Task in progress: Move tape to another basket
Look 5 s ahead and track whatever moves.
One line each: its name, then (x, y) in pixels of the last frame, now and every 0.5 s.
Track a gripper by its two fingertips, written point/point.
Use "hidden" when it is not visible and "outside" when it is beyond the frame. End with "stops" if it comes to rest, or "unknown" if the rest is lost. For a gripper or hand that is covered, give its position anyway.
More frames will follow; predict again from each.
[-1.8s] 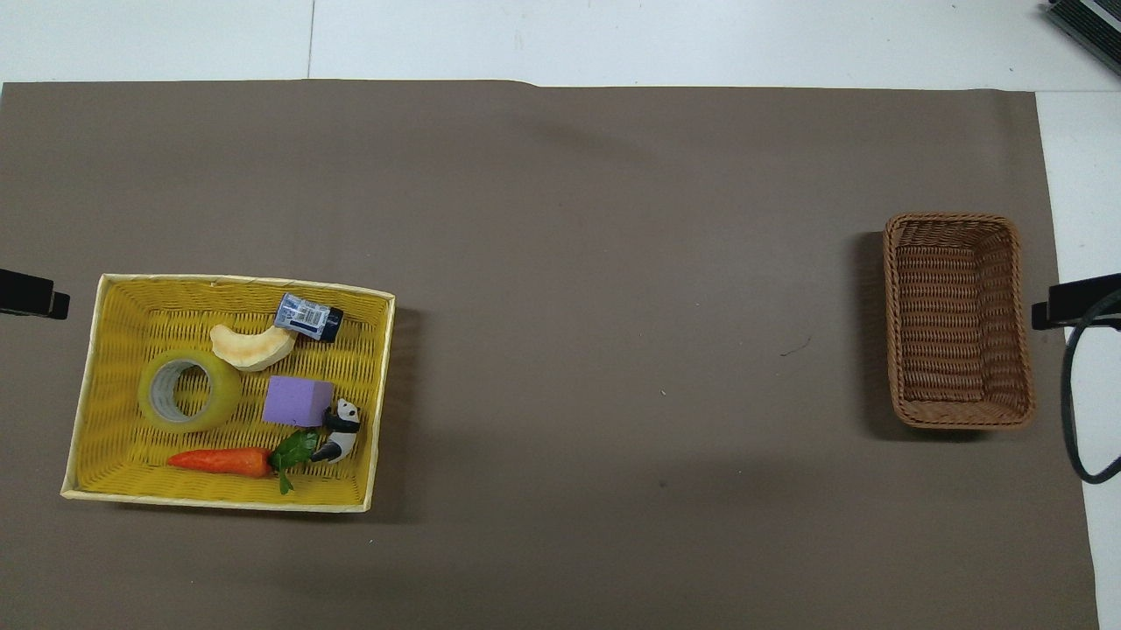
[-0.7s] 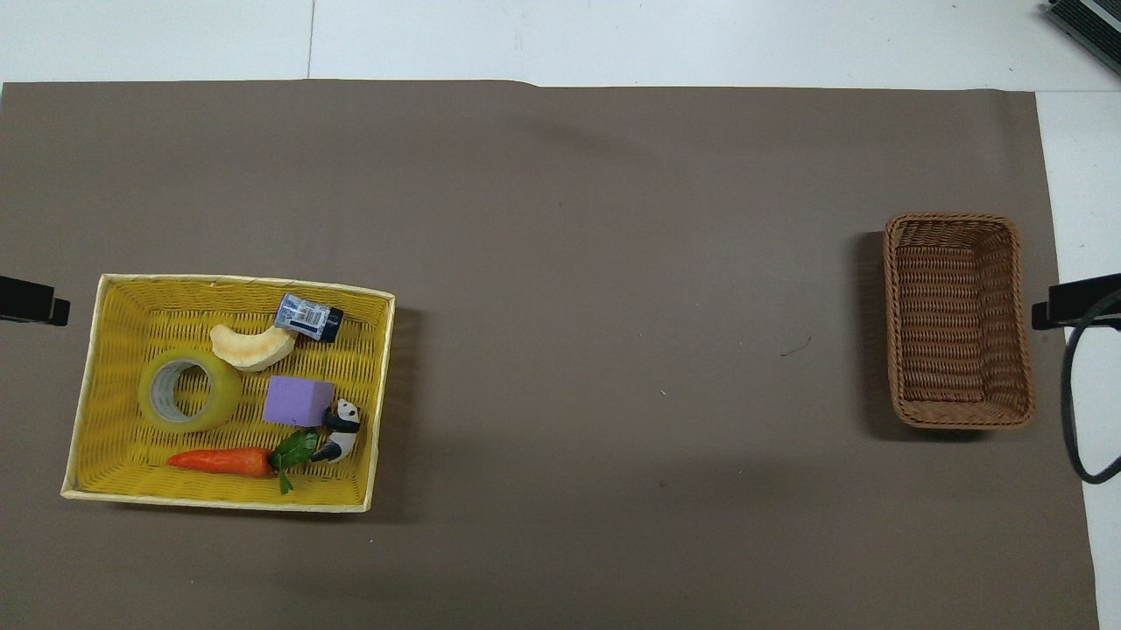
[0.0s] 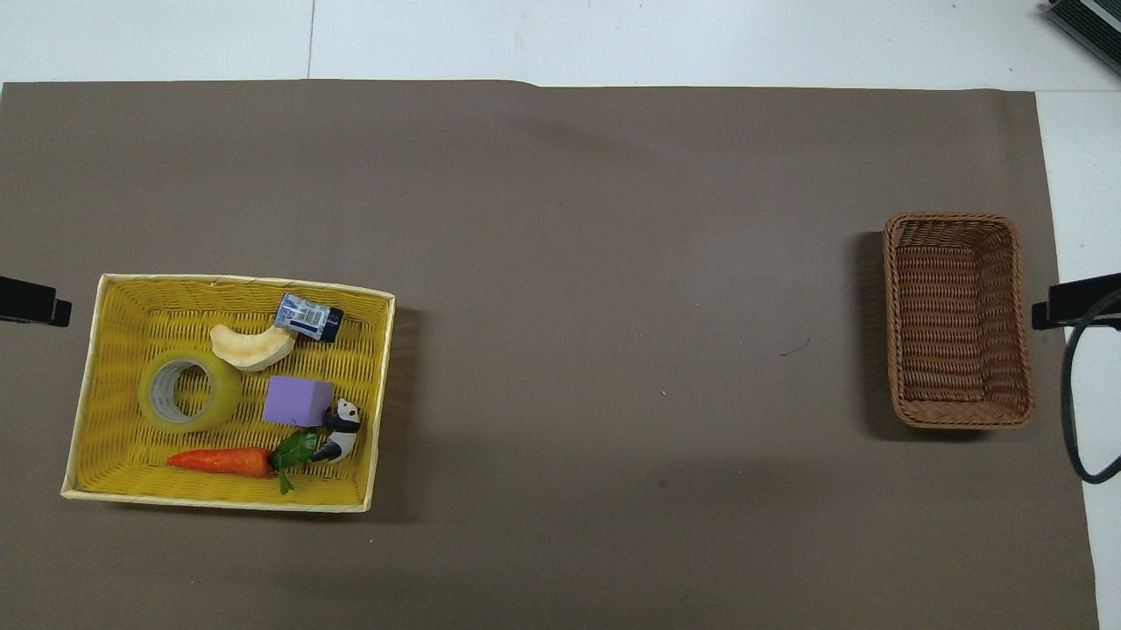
yellow tape roll: (189, 390) (189, 390) (189, 390) (189, 390) (189, 390) (189, 390) (189, 390) (189, 390) (193, 388) (170, 362) (147, 339)
robot's left gripper: (57, 313)/outside (57, 313)/outside (57, 314)/outside (57, 313)/outside (95, 318)/(3, 334) (132, 324)/(53, 342) (162, 334)/(95, 354) (162, 371)/(122, 387) (174, 398)/(161, 403) (139, 373)/(123, 378) (121, 340)/(104, 344)
robot's right gripper: outside/(1042, 317) outside/(1040, 316) outside/(1041, 316) outside/(1024, 318) (1106, 325)/(1003, 319) (1106, 325)/(1003, 320) (1104, 327)/(1001, 322) (1098, 328)/(995, 324) (1097, 328)/(994, 325) (1080, 323)/(980, 320) (962, 307)/(871, 313)

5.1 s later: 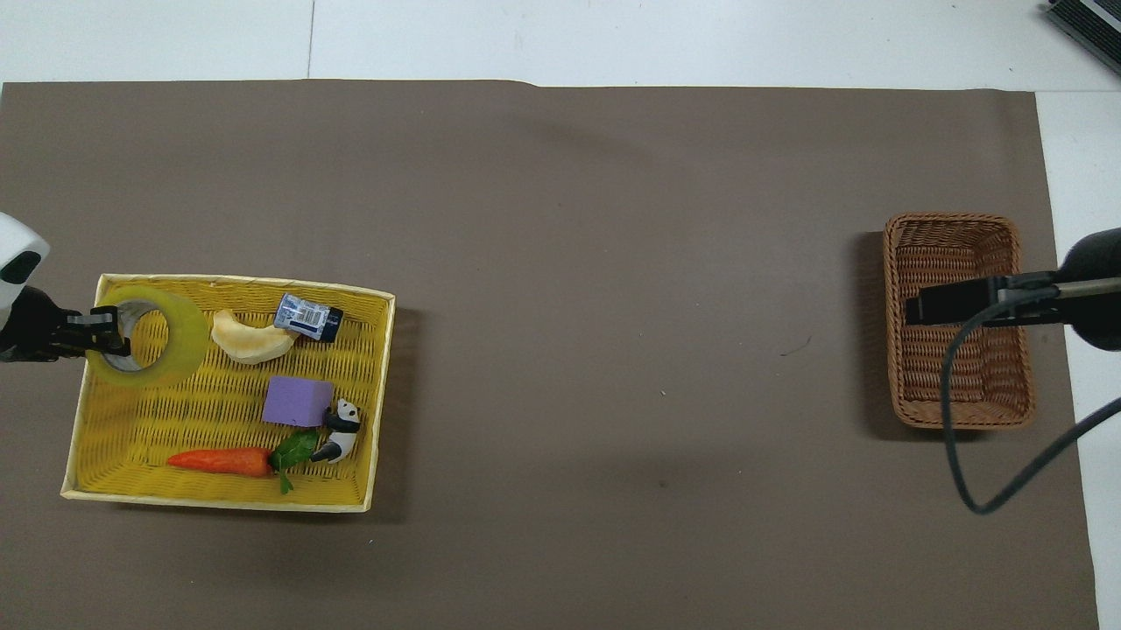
yellow tape roll: (147, 338) (237, 310) (361, 317) (428, 329) (466, 333) (503, 336) (564, 323) (712, 315) (867, 296) (956, 276) (968, 281)
robot's left gripper: (128, 332)/(111, 336) (249, 319)/(233, 322) (348, 324)/(334, 326) (424, 336)/(410, 336) (451, 334)/(438, 334) (465, 328)/(431, 332) (455, 301)/(393, 322) (326, 305)/(252, 318) (187, 313)/(95, 310) (143, 323)/(46, 317) (143, 323)/(46, 317)
robot's right gripper: (920, 303)/(834, 309) (742, 318)/(658, 319) (610, 329)/(533, 326) (537, 340)/(464, 330) (526, 345)/(468, 338) (505, 338)/(489, 335) (524, 318)/(524, 318) (674, 315)/(674, 315) (858, 308)/(858, 308) (937, 286)/(937, 286) (956, 300)/(956, 300)

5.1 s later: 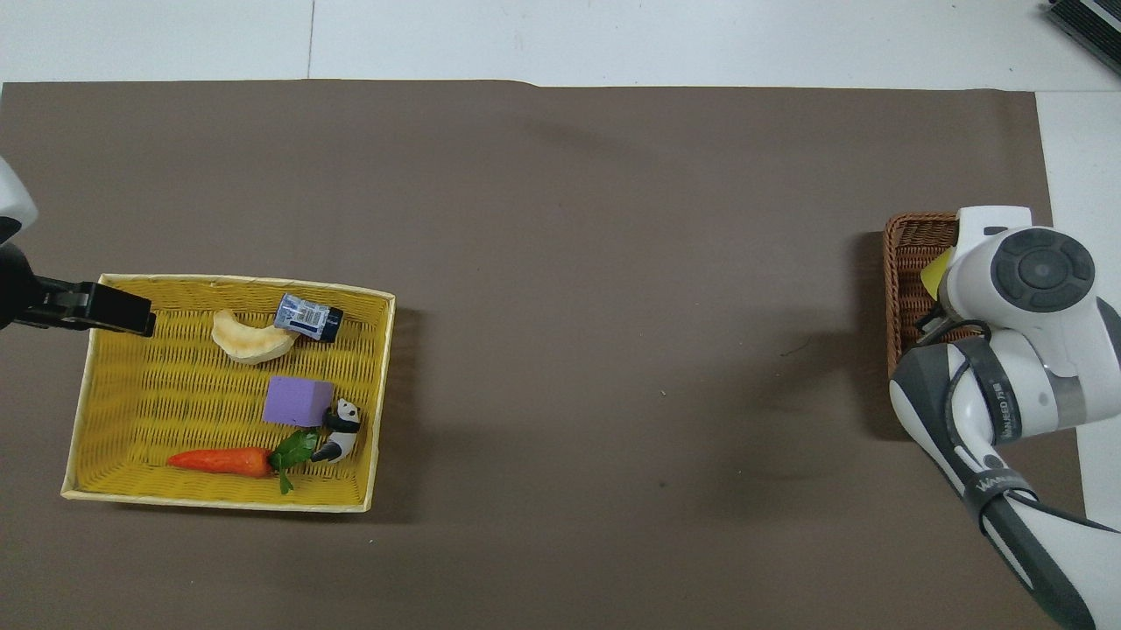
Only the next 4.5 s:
yellow tape roll: (969, 283) (965, 294) (957, 313) (949, 322) stops
robot's right gripper: (951, 301)/(951, 301) (952, 311)/(943, 319) (980, 312)/(928, 350) (973, 317)/(909, 338) (945, 306)/(869, 304) (1097, 307)/(1002, 291) outside/(1040, 322) outside/(1039, 334) stops

